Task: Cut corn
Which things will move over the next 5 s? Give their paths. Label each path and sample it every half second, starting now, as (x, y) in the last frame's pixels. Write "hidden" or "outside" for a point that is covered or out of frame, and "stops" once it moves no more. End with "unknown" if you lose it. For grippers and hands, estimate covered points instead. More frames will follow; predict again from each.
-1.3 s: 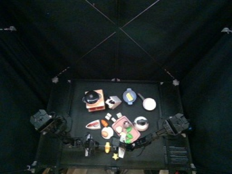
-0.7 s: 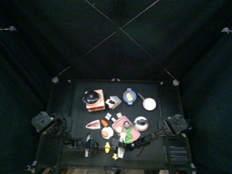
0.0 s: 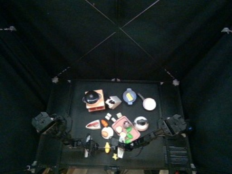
yellow toy corn half: (108, 150) (108, 150) (108, 150) (108, 150) (108, 150) (108, 150) (108, 150) (108, 154) (108, 159) (110, 161) (110, 163)

